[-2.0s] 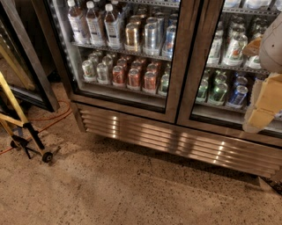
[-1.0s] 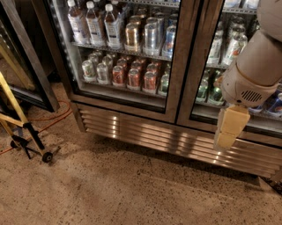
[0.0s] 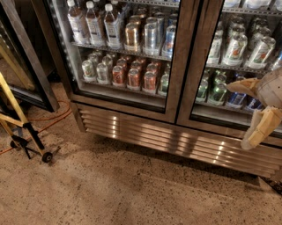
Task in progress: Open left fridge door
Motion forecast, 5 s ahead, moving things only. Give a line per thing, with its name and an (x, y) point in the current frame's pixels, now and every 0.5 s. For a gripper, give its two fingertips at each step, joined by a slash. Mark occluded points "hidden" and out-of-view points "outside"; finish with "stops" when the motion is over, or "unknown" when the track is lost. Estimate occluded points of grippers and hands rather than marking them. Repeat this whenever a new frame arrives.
robot gripper: (227, 87)/(245, 147) (221, 87)/(241, 146) (215, 86)/(237, 146) (208, 86)/(231, 145) (200, 86)/(223, 145) (195, 86)/(217, 144) (192, 85)/(221, 142) (189, 84)/(224, 140) (191, 83)/(221, 139) (197, 80)/(213, 143) (200, 79)/(209, 145)

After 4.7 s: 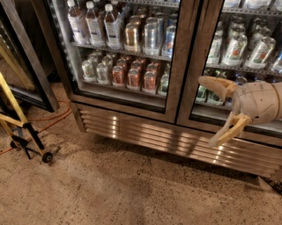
steel-framed glass fridge door: (121, 54) (121, 54) (121, 54) (121, 54) (121, 54) (121, 54) (121, 54) (134, 58) (116, 62) (115, 66) (115, 69)
robot gripper: (199, 80)/(211, 144) (201, 79)/(208, 145) (203, 79)/(207, 144) (204, 74)/(209, 141) (207, 62)/(211, 133) (206, 58)/(211, 128) (204, 53)/(211, 123) stops

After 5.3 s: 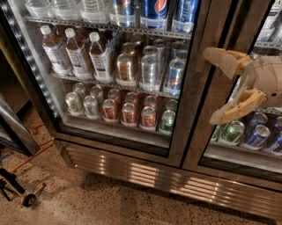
steel-framed glass fridge door: (114, 72) (114, 72) (114, 72) (117, 72) (128, 72) (134, 73) (136, 73) (137, 74) (137, 74) (126, 75) (75, 80)
robot gripper: (204, 53)/(211, 121) (216, 51)/(219, 119) (220, 46)/(221, 114) (221, 42)/(220, 110) (225, 41)/(220, 109) (228, 41)/(221, 109) (228, 41)/(213, 98) (219, 50)/(211, 83) (211, 59)/(210, 67) (209, 61)/(209, 67) (208, 62)/(208, 68)

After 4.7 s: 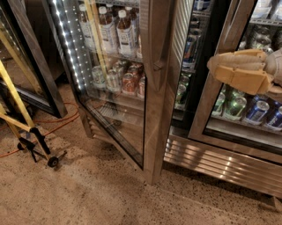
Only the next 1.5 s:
steel-framed glass fridge door: (122, 75) (75, 80) (73, 80) (72, 81)

